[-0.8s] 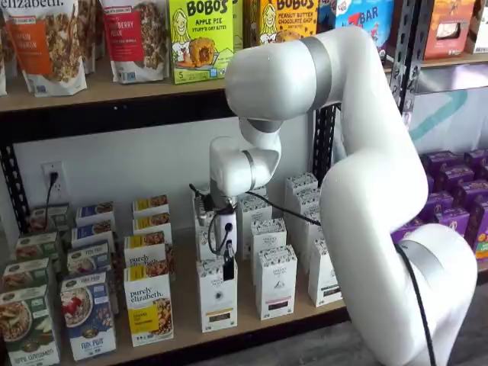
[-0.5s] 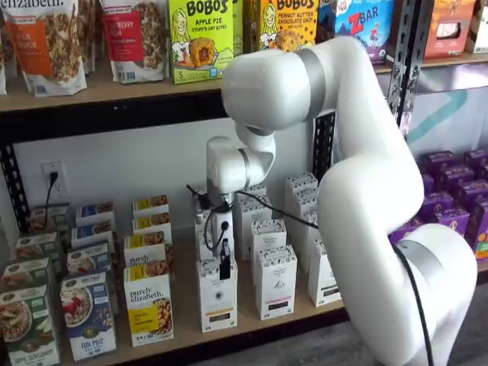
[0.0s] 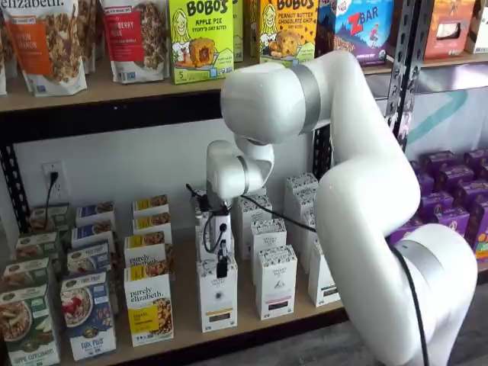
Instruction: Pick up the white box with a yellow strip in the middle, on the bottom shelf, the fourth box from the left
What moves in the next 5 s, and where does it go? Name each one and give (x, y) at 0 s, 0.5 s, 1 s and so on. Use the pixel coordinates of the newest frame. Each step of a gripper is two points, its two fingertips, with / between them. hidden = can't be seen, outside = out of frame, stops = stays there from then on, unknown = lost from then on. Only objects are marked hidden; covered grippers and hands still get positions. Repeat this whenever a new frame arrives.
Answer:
white box with yellow strip: (217, 294) (217, 294) (217, 294) (217, 294) (218, 294) (218, 294) (219, 294) (221, 301) (222, 308) (226, 310) (231, 308)
gripper: (221, 273)/(215, 252) (221, 276)/(215, 254) (221, 281)/(215, 259) (223, 283)/(217, 261) (222, 282)/(217, 265) (222, 281)/(218, 267) (223, 280)/(219, 269) (225, 286)/(222, 274) (226, 292)/(222, 279) (231, 292)/(227, 279) (235, 290)/(231, 276)

